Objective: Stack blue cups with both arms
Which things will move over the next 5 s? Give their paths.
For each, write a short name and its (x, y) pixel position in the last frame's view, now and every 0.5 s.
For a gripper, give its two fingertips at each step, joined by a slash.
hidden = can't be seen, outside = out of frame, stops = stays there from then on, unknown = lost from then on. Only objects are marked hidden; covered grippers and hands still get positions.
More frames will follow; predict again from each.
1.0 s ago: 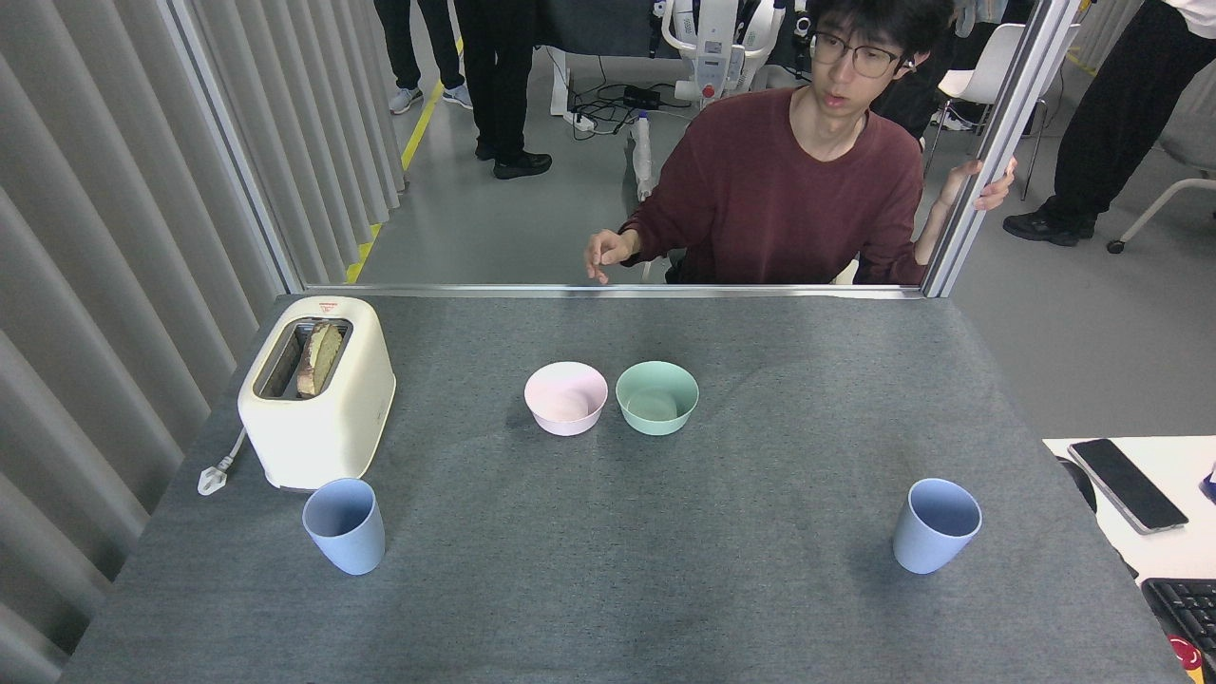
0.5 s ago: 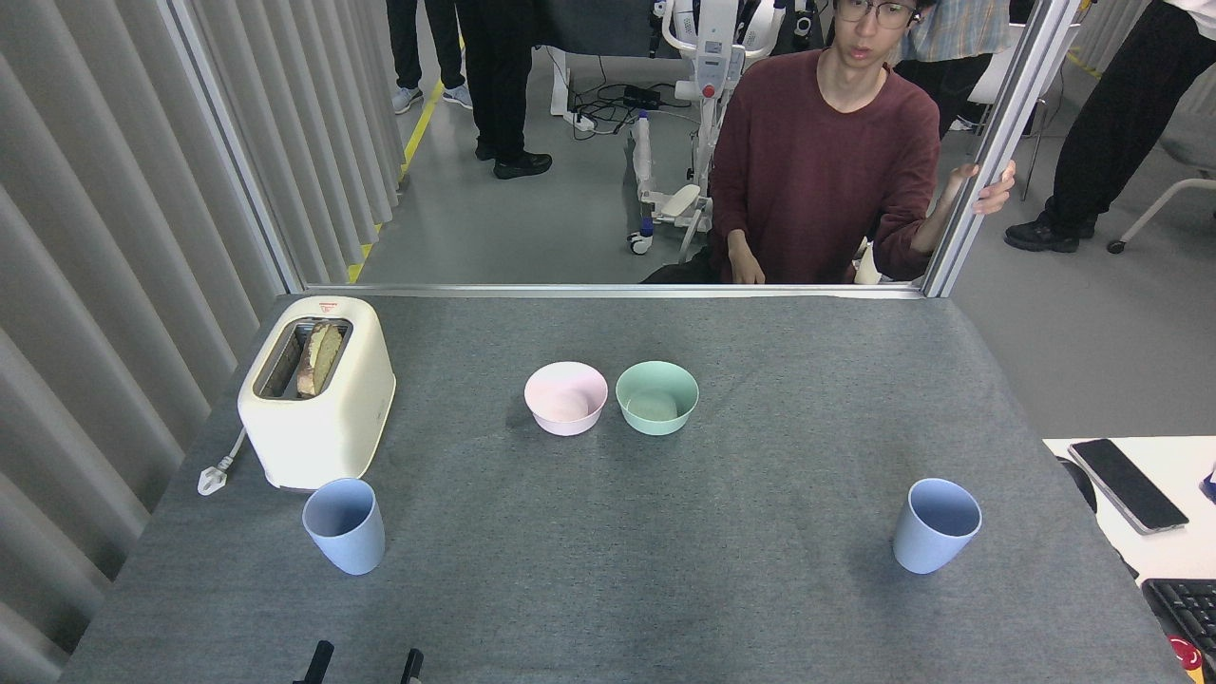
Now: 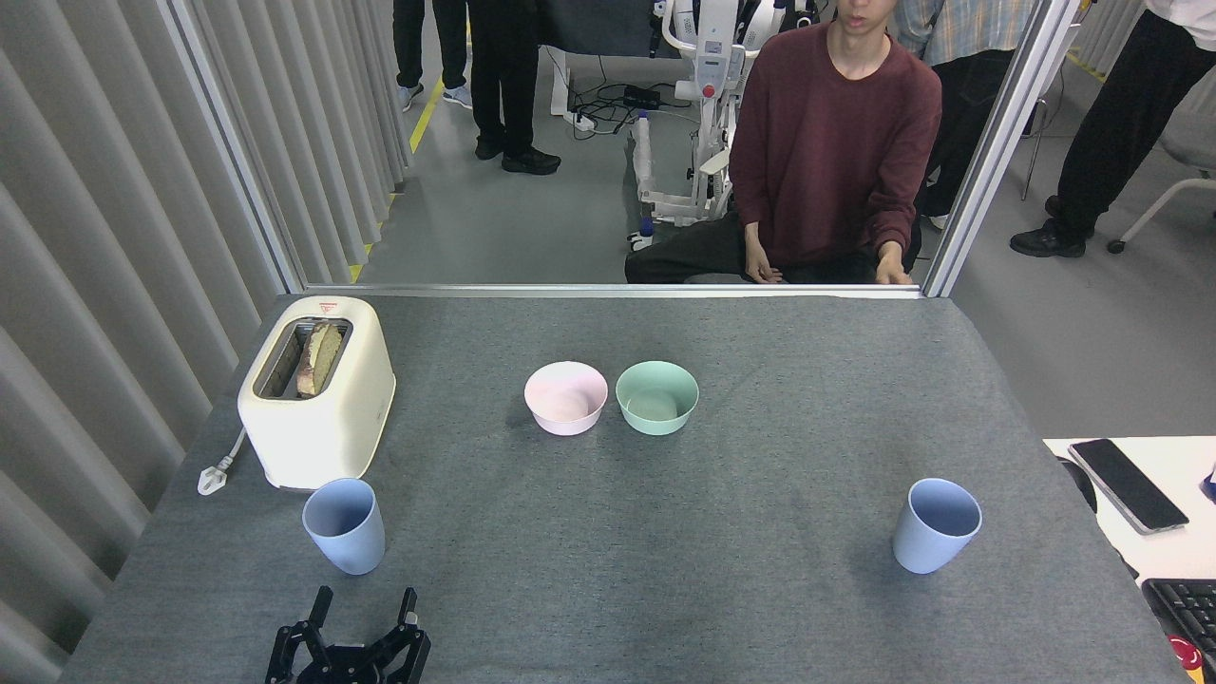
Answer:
blue cup: (344, 524) (344, 524) (346, 523) (356, 506) (543, 533) (646, 596) (648, 625) (642, 623) stops
robot's left gripper: (342, 590)/(418, 594) (335, 558)/(410, 559) (327, 537)/(401, 536) (337, 506)/(394, 505) (548, 503)/(601, 533) (641, 580)/(690, 628) (628, 614)/(686, 677) (624, 613)/(683, 676) (591, 621)/(648, 682) (344, 570)/(414, 595) (197, 628)/(283, 621)
robot's right gripper: outside outside outside outside outside outside outside outside outside (942, 678)/(852, 678) (970, 665)/(880, 656)

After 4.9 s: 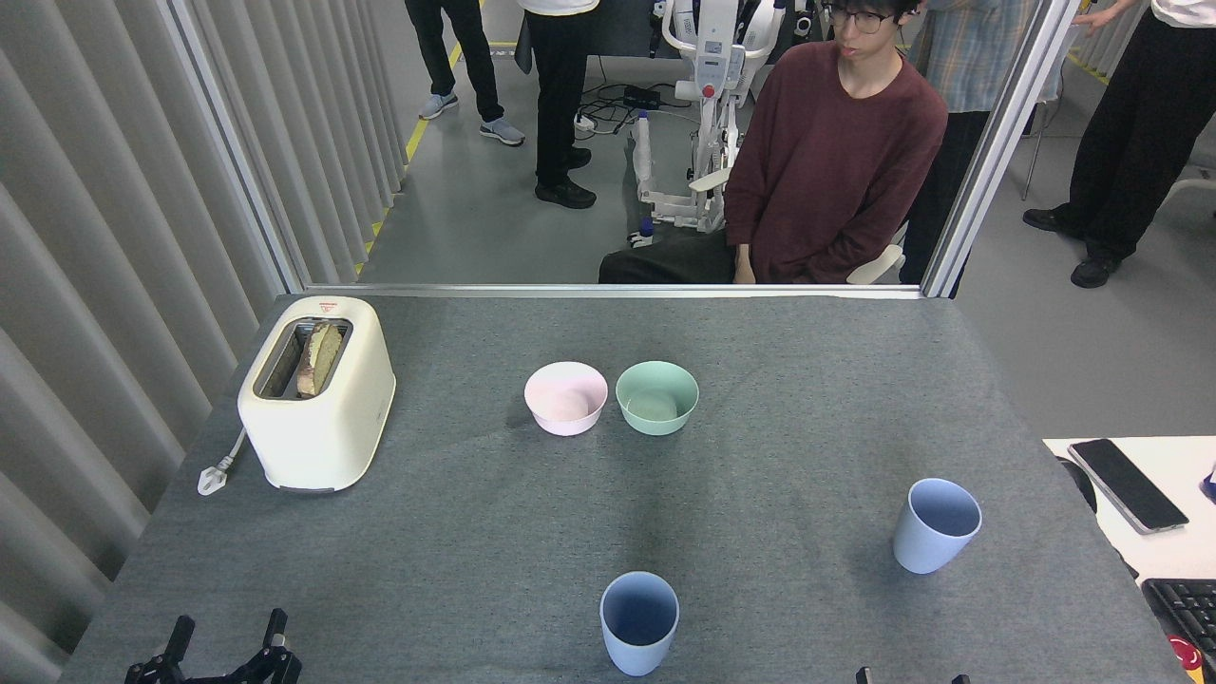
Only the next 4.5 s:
blue cup: (937, 524) (937, 524) (937, 524) (937, 524) (934, 523) (829, 502) (695, 554) (660, 576) (655, 602) (646, 598)
robot's left gripper: (204, 621)/(287, 616) (203, 617)/(289, 609) (215, 619)/(300, 611) (213, 621)/(299, 613) (218, 618)/(302, 610) (227, 621)/(311, 612) (241, 618)/(324, 611) stops
robot's right gripper: (952, 668)/(863, 663) (1015, 643)/(923, 628) (1012, 587)/(928, 572) (971, 533)/(893, 523) (953, 502)/(907, 496) (843, 468)/(812, 476) (669, 523)/(637, 545) (658, 545)/(627, 566) (687, 545)/(609, 595) (782, 480)/(698, 504)

